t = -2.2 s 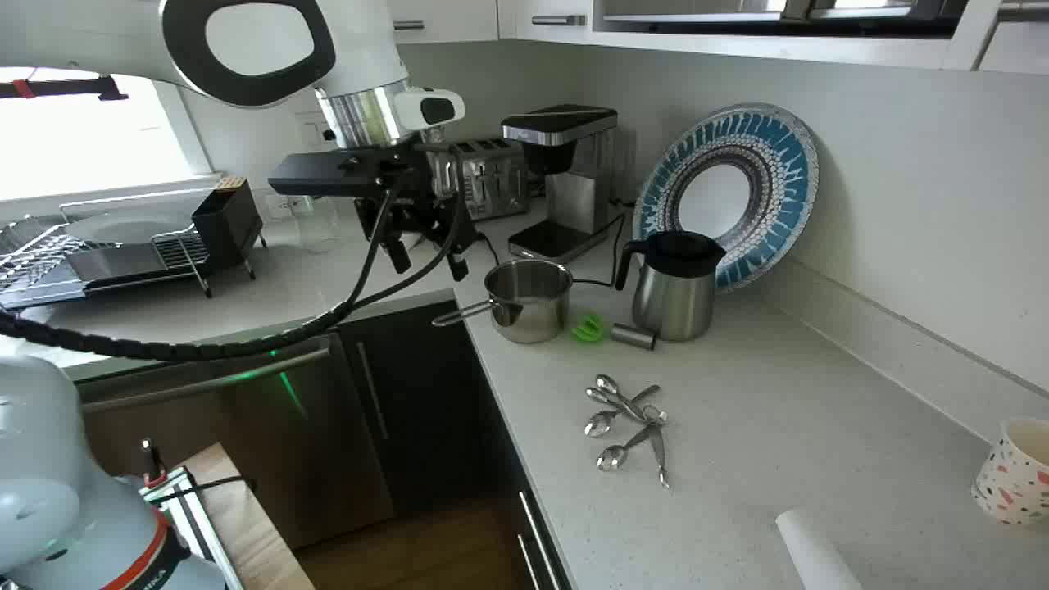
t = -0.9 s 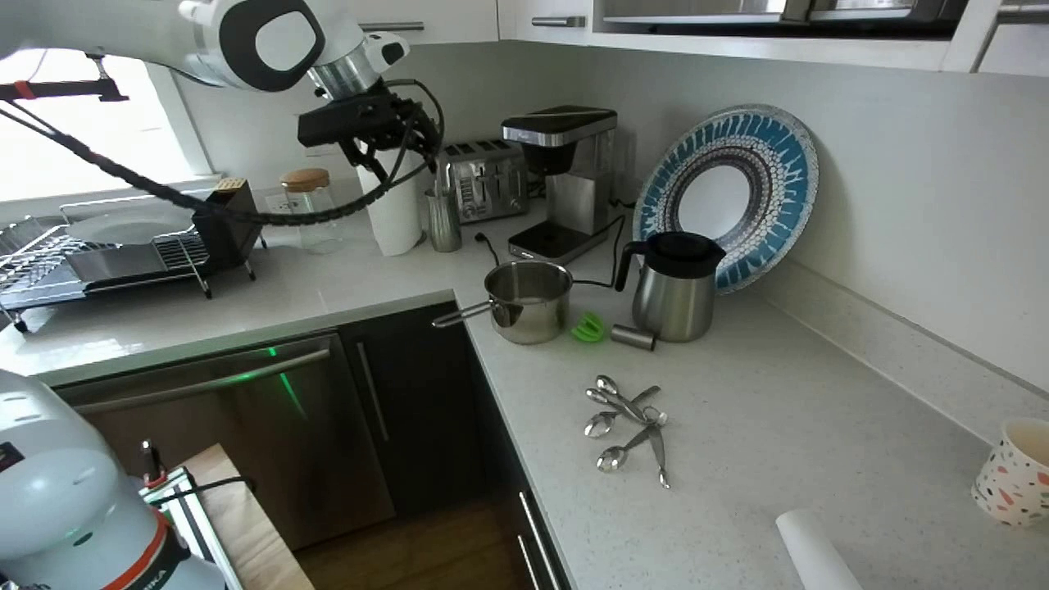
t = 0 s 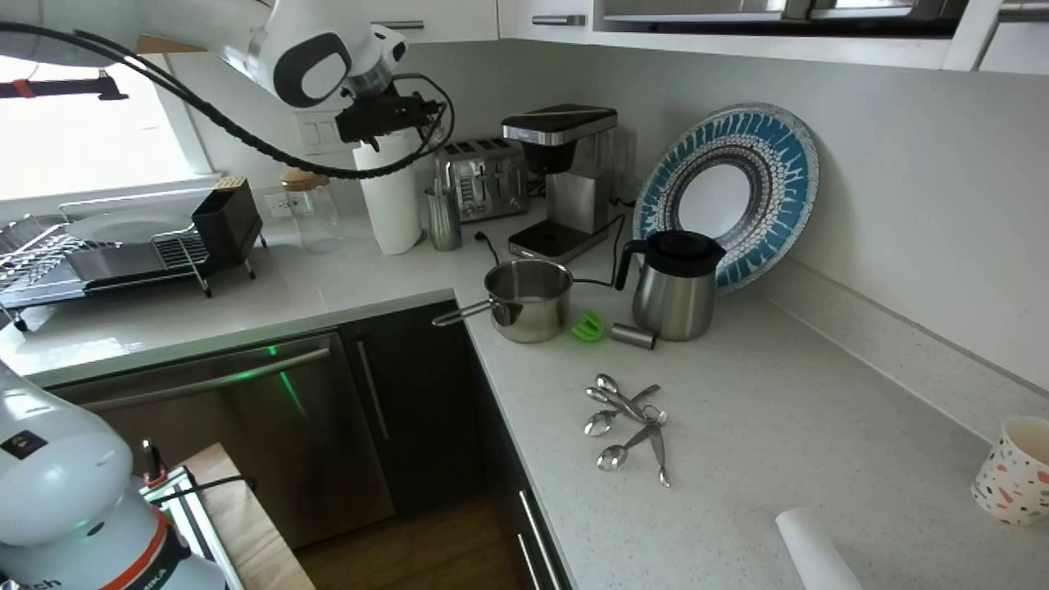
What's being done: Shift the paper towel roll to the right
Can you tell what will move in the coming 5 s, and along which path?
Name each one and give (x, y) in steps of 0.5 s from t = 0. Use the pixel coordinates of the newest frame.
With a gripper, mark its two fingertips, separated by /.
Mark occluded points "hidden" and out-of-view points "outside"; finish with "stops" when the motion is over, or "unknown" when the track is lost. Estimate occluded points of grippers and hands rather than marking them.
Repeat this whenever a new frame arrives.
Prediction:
white paper towel roll on holder: (388, 193) (388, 193) (388, 193) (388, 193) (388, 193) (388, 193) (388, 193) (388, 193) (388, 192) (378, 183) (363, 180)
gripper: (421, 137)/(379, 148) (386, 128)/(350, 139) (387, 123)/(350, 134) (398, 118)/(367, 126) (387, 128)/(367, 133) (394, 129)/(372, 134) (390, 129)/(377, 132) (383, 131)/(379, 132) (382, 132)/(378, 133) (368, 120)/(364, 120) (359, 108)/(354, 108)

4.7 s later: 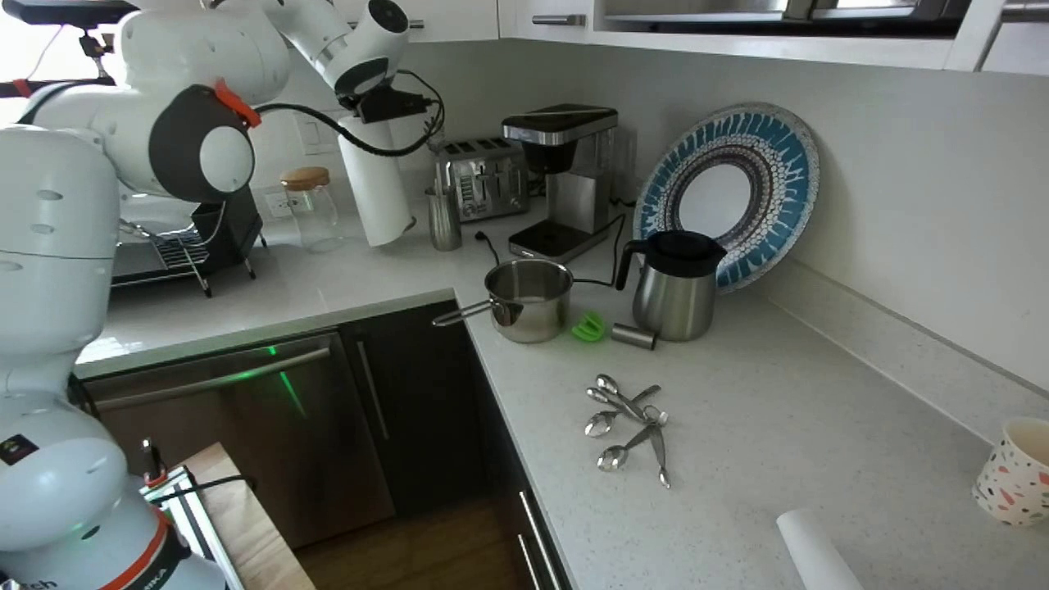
white paper towel roll on holder: (374, 179) (358, 180) (361, 188) (372, 193) (398, 190) (424, 188) (460, 185) (503, 200) (540, 248) (577, 297) (643, 344)
gripper: (363, 113)/(358, 113) (353, 108)/(348, 108) (363, 116)/(357, 116) (366, 128)/(361, 128) (406, 112)/(400, 112) (411, 104)/(405, 105) (456, 70)/(451, 72) (487, 72)/(482, 74) (534, 96)/(528, 97) (630, 174)/(624, 172) (654, 181)/(649, 179)

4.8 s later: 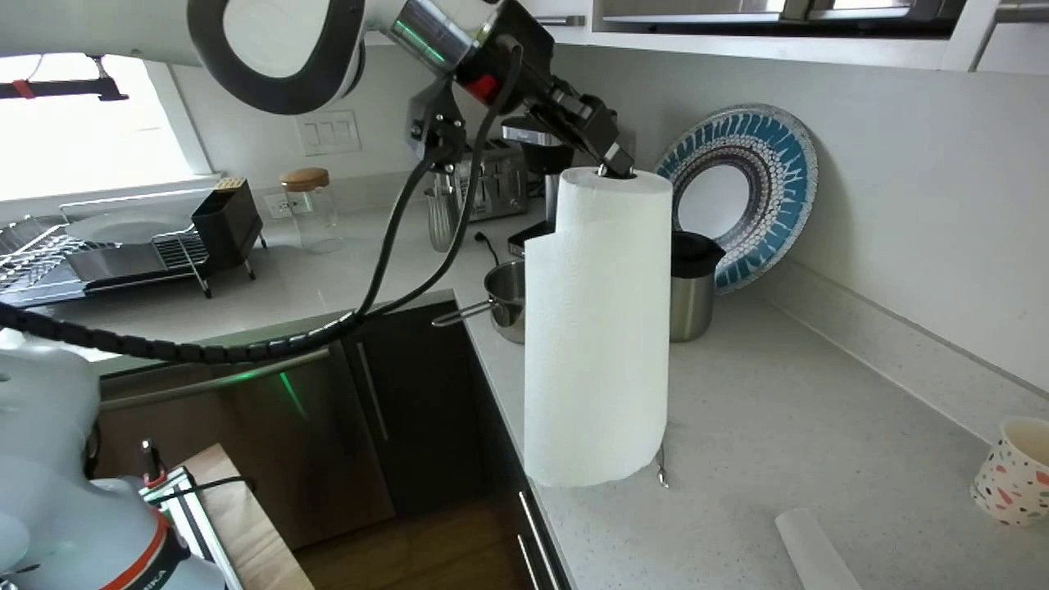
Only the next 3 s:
white paper towel roll on holder: (600, 326) (707, 371) (800, 408) (798, 392) (796, 378) stops
gripper: (627, 170)/(622, 168) (711, 232)/(707, 227) (853, 294)/(846, 286) (828, 305)/(823, 298) (850, 287)/(844, 280) (883, 250)/(851, 221) (714, 194)/(679, 163)

